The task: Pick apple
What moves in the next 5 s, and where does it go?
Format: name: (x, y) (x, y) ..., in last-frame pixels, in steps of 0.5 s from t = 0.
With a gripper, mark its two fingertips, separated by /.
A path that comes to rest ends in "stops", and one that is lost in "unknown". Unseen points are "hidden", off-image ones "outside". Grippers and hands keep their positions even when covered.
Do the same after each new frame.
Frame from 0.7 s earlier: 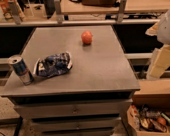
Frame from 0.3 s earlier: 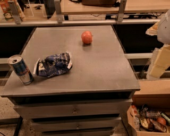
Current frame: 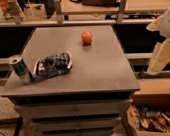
robot gripper: (151, 73)/(147, 28) (140, 55)/(137, 16) (127, 42)/(129, 6) (116, 39)/(120, 9) (111, 38)/(116, 10) (107, 38)/(113, 11) (100, 39)/(106, 15) (93, 41)/(100, 20) (87, 44)/(94, 24) (84, 45)/(90, 28) (82, 46)/(87, 31)

